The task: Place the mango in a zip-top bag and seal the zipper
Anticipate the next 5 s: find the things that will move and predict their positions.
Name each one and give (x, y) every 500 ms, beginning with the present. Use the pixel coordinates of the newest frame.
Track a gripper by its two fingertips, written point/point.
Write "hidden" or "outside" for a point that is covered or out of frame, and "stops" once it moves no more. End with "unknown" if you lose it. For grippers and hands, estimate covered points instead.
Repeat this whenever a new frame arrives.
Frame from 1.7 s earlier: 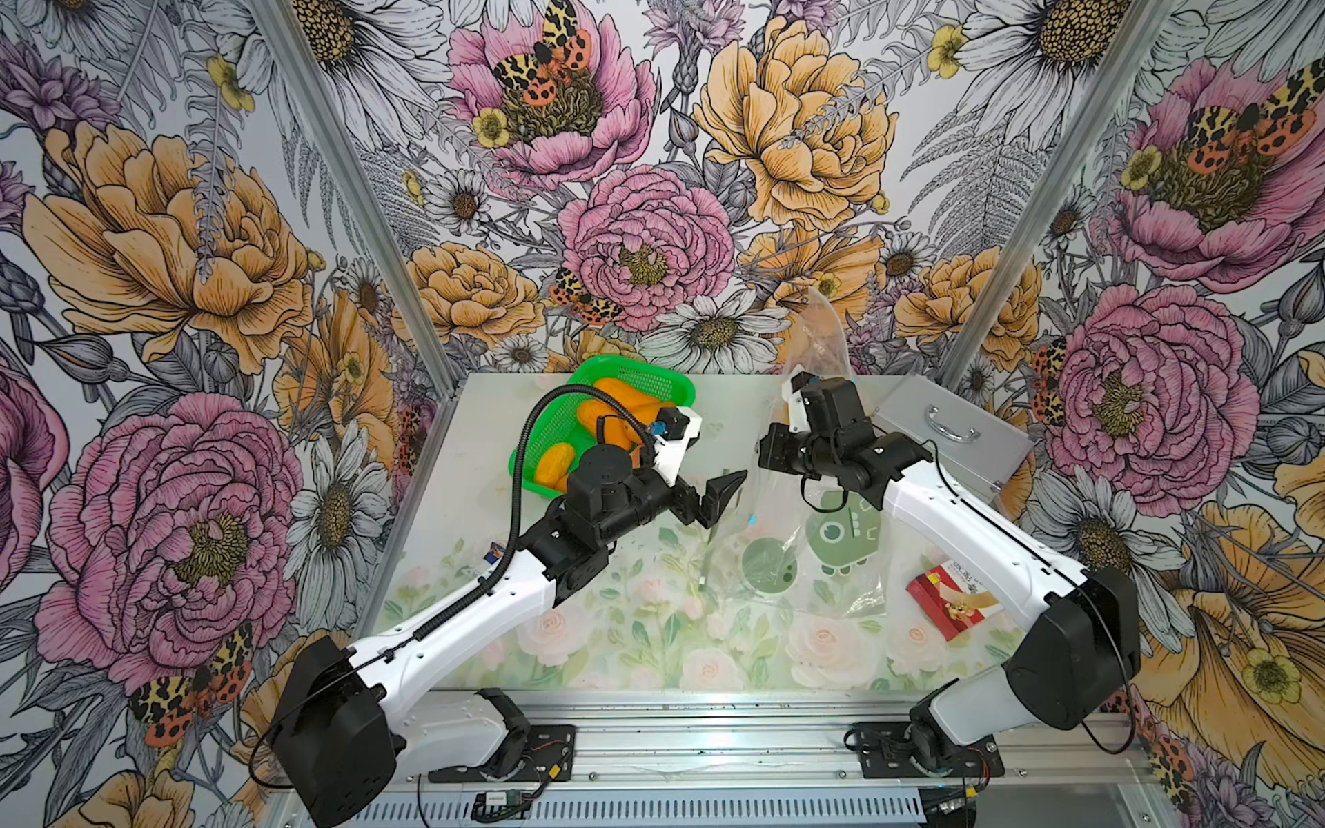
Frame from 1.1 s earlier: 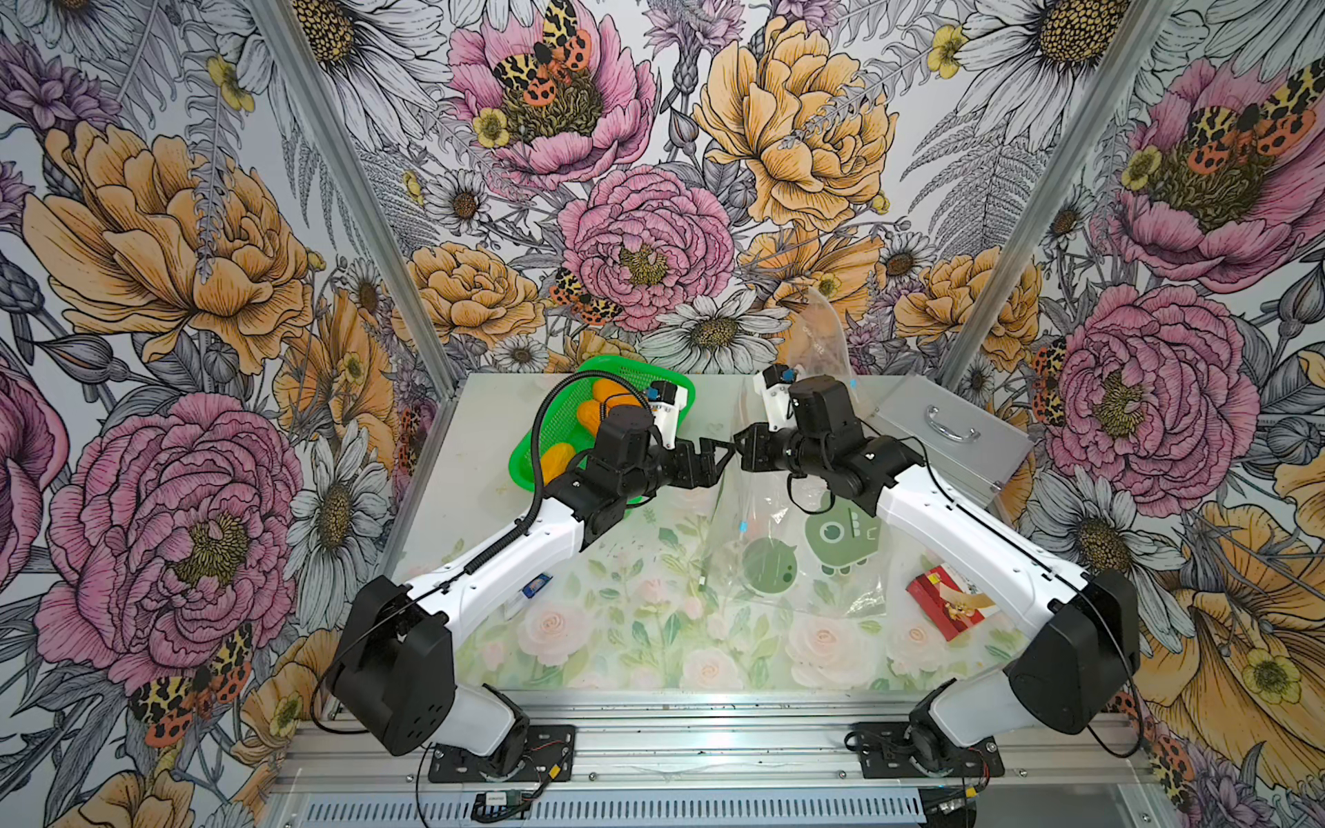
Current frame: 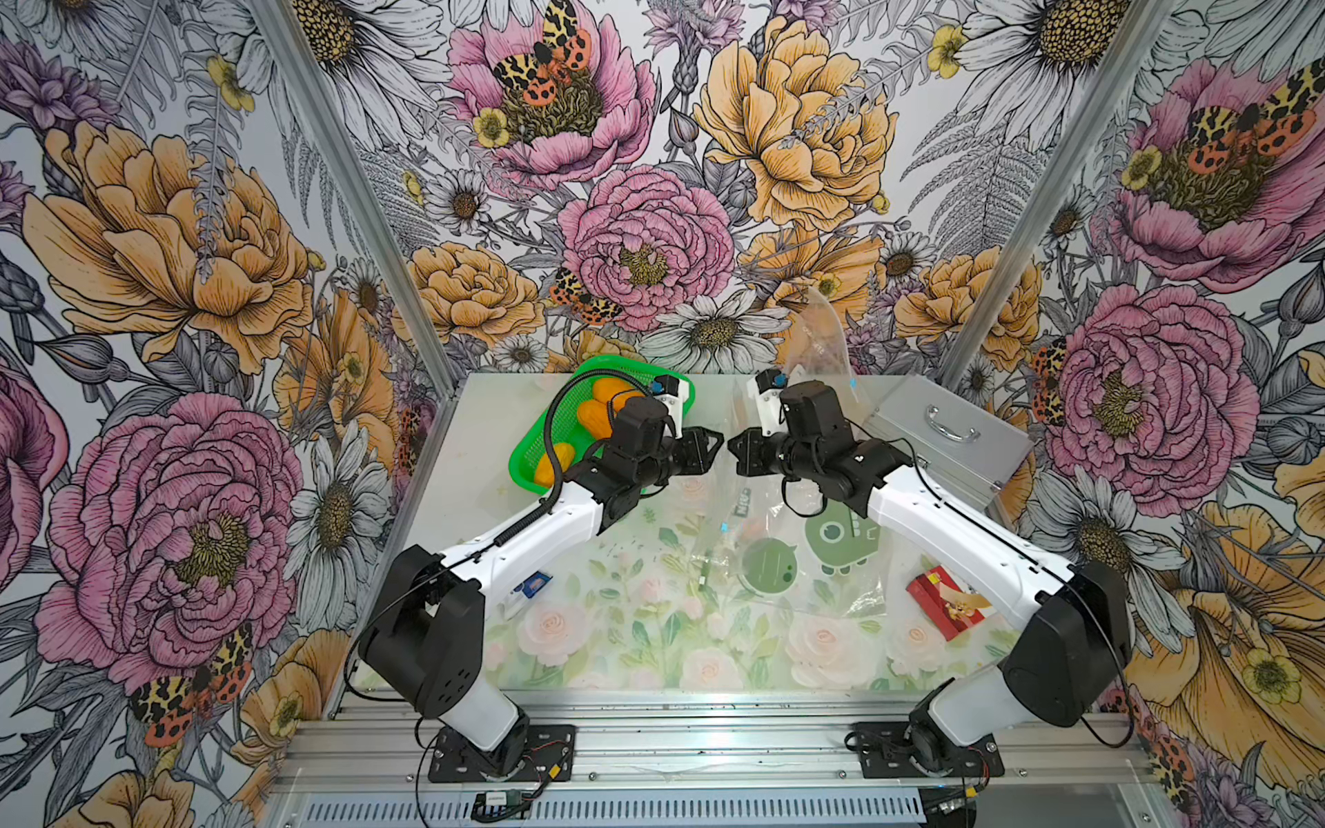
robot's left gripper: (709, 440)/(723, 439) (721, 448)/(722, 448) (696, 450)/(697, 450) (688, 450)/(689, 450) (697, 454)/(723, 452) (701, 472)/(730, 464) (684, 480)/(694, 478) (670, 466)/(713, 463) (596, 433)/(644, 423) (579, 454)/(627, 449) (609, 422)/(649, 416)
robot's right gripper: (728, 446)/(728, 446) (753, 469)/(761, 470) (759, 479)/(759, 479) (782, 451)/(783, 451) (770, 466)/(770, 465) (762, 467)/(763, 467) (770, 464)/(770, 464) (761, 468)/(762, 467) (757, 467)/(757, 467) stops

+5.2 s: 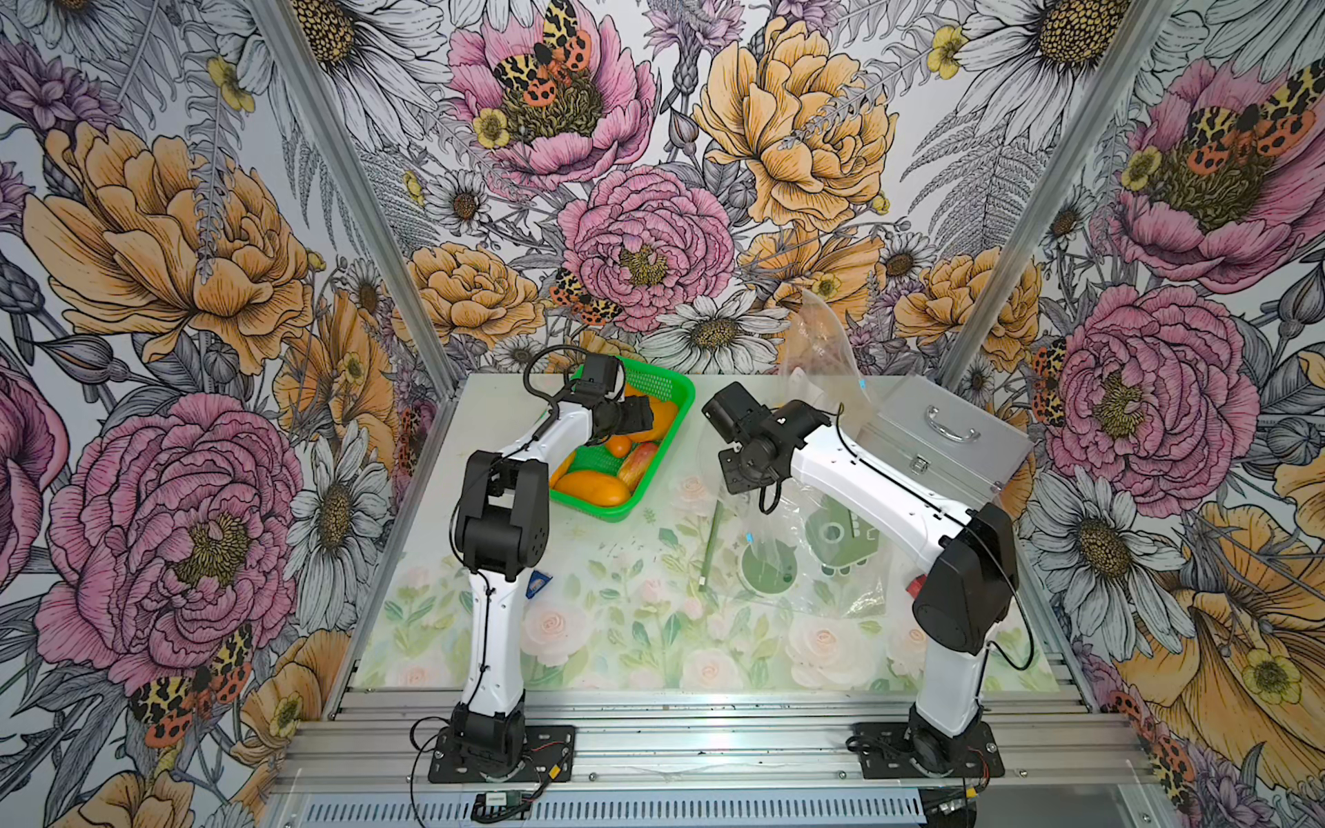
clear zip-top bag: (760, 528) (760, 528) (760, 528) (760, 528) (756, 526) (752, 527) (750, 529) (742, 533) (733, 536) stops
large orange mango: (652, 418) (652, 418) (652, 417) (650, 413) (642, 401) (650, 424) (671, 471) (675, 488) (675, 498) (679, 495) (691, 495)
robot's left gripper: (617, 423)/(651, 416) (623, 426)/(657, 420) (623, 433)/(660, 428) (630, 432)/(653, 430) (618, 422)/(642, 419) (612, 444)/(636, 438) (654, 511)/(673, 499) (659, 531)/(677, 516) (657, 535)/(676, 517) (668, 510)/(688, 492) (677, 502)/(698, 485)
robot's right gripper: (749, 472)/(750, 472) (748, 473)/(748, 473) (748, 473)/(748, 473) (746, 473)/(747, 473) (743, 470)/(743, 470) (737, 467)/(737, 467) (733, 474)/(733, 474) (720, 477)/(720, 477) (704, 488)/(704, 488) stops

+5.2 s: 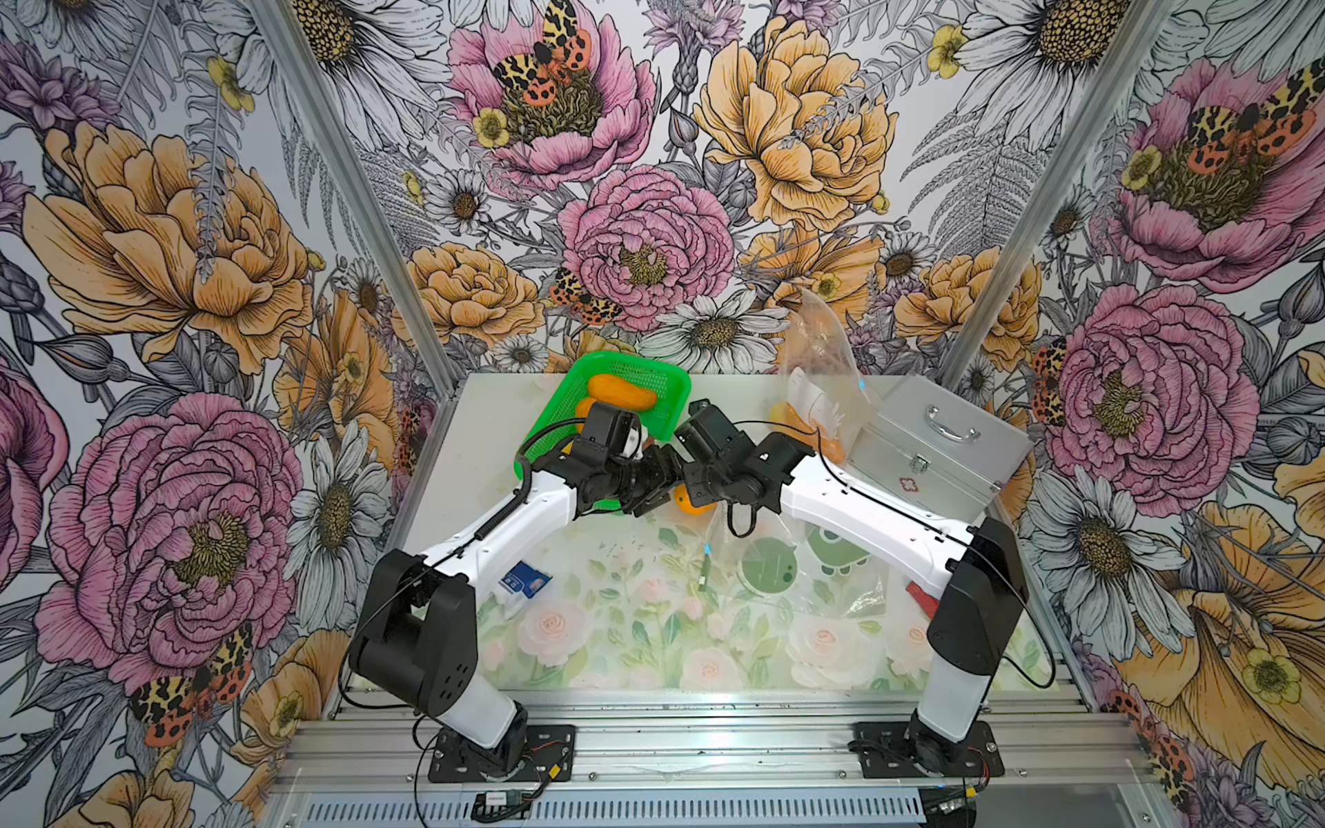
clear zip-top bag: (731, 526) (731, 524) (728, 521) (725, 520) (727, 517) (730, 513) (733, 505) (739, 493) (745, 486) stops
large orange mango: (696, 495) (706, 507) (704, 507) (702, 507) (706, 505) (710, 502) (715, 500) (720, 495) (723, 489) (728, 488) (734, 487)
long orange mango: (594, 435) (594, 435) (594, 435) (594, 435) (593, 422) (593, 406) (617, 406) (660, 420) (704, 437) (708, 450) (711, 463)
robot's left gripper: (672, 496)/(698, 474) (616, 440)/(644, 416) (578, 421)/(609, 404) (573, 431)/(606, 416) (585, 423)/(599, 418) (579, 401)/(600, 392) (605, 403)/(625, 396) (653, 414)/(673, 415) (698, 431)/(715, 436) (701, 443)/(717, 446) (703, 454)/(737, 464)
robot's right gripper: (703, 476)/(704, 476) (707, 475)/(707, 475) (705, 476)/(705, 476) (700, 478)/(700, 478) (700, 478)/(700, 478) (714, 468)/(715, 468) (724, 461)/(724, 461) (730, 452)/(730, 452) (728, 449)/(728, 449) (727, 441)/(728, 441) (727, 435)/(728, 435)

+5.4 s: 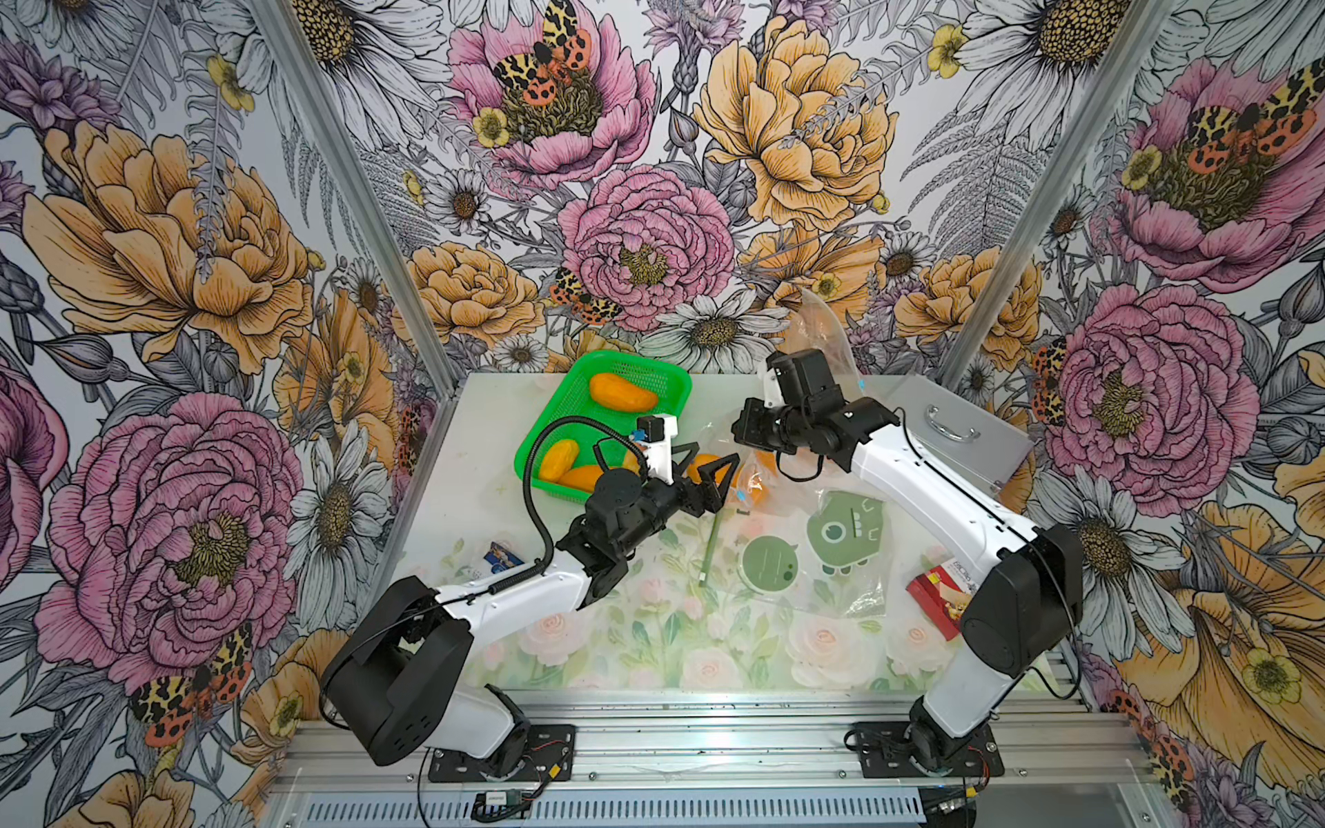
large orange mango: (739, 486) (733, 486) (734, 486) (751, 489) (754, 496) (756, 499) stops
long orange mango: (714, 474) (718, 470) (728, 468) (750, 471) (759, 478) (762, 478) (763, 479) (764, 480) (772, 485) stops
small yellow mango: (559, 460) (559, 460) (559, 460) (559, 460) (559, 460) (559, 460) (564, 459) (568, 458) (578, 443) (622, 415) (685, 402)
robot's left gripper: (699, 446)/(737, 458) (625, 411)/(669, 408) (571, 424)/(610, 413) (561, 444)/(592, 442) (556, 444)/(586, 445) (544, 457)/(577, 458) (548, 463)/(581, 463) (558, 461)/(584, 461) (567, 448)/(589, 448) (601, 415)/(624, 413) (683, 411)/(702, 408)
robot's right gripper: (735, 428)/(735, 428) (742, 415)/(743, 416) (752, 414)/(752, 414) (772, 417)/(772, 417) (773, 424)/(774, 424) (775, 427)/(775, 427) stops

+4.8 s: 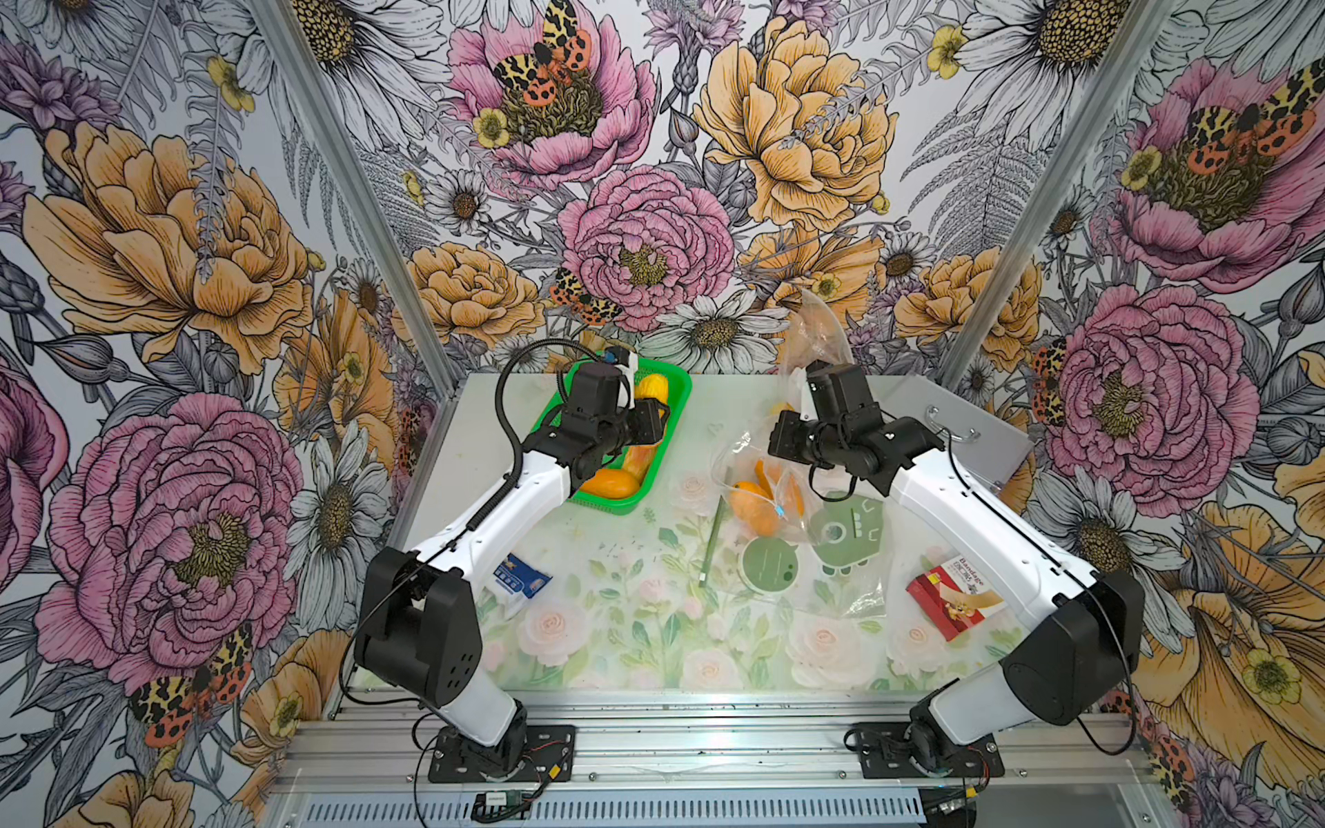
small yellow mango: (650, 400) (719, 407) (754, 435) (757, 456) (763, 473) (768, 480) (768, 480) (760, 469) (765, 473) stops
robot's left gripper: (645, 412)/(667, 410) (726, 410)/(744, 409) (756, 441)/(775, 442) (756, 456)/(778, 458) (756, 461)/(784, 463) (761, 463)/(784, 466) (761, 463)/(784, 466) (742, 456)/(785, 461) (736, 442)/(783, 451) (737, 426)/(785, 434) (733, 380)/(782, 385)
robot's right gripper: (773, 436)/(773, 436) (771, 437)/(772, 437) (770, 435)/(771, 436) (770, 432)/(770, 432) (770, 435)/(770, 435) (771, 440)/(771, 440) (770, 438)/(770, 438) (771, 435)/(771, 435) (774, 423)/(775, 424) (781, 410)/(781, 410) (770, 432)/(771, 432)

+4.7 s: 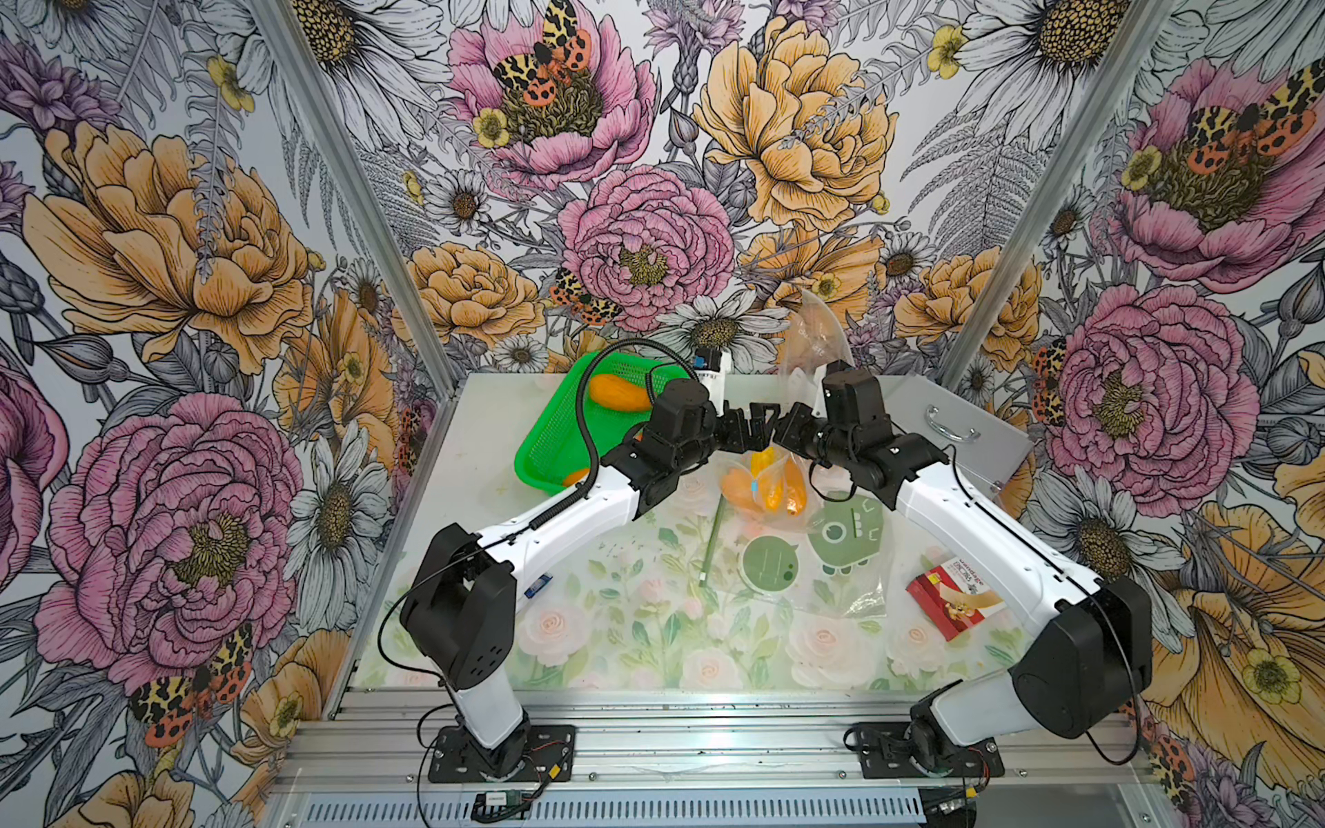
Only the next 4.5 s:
clear zip-top bag: (766, 474) (766, 481) (768, 480) (769, 486) (760, 499) (751, 512) stops
large orange mango: (747, 493) (746, 500) (751, 498) (753, 500) (745, 509) (738, 518) (736, 523) (737, 524) (740, 517) (743, 509)
long orange mango: (791, 484) (791, 488) (792, 486) (788, 491) (775, 502) (763, 513) (758, 517) (755, 519) (759, 520) (766, 522)
small yellow mango: (768, 476) (766, 484) (767, 482) (765, 489) (758, 507) (750, 525) (744, 536) (740, 539) stops
robot's left gripper: (732, 404)/(780, 409) (706, 376)/(751, 377) (731, 511)/(776, 529) (754, 481)/(777, 487) (758, 438)/(761, 440) (749, 458)/(751, 462) (760, 472)/(762, 476) (764, 479)/(766, 484) (754, 478)/(755, 482) (733, 457)/(734, 461)
robot's right gripper: (775, 424)/(775, 424) (770, 432)/(771, 432) (769, 430)/(770, 431) (776, 424)/(777, 425) (781, 408)/(781, 409) (766, 422)/(766, 422) (771, 382)/(804, 388) (780, 406)/(810, 407) (773, 420)/(796, 422) (780, 432)/(781, 432)

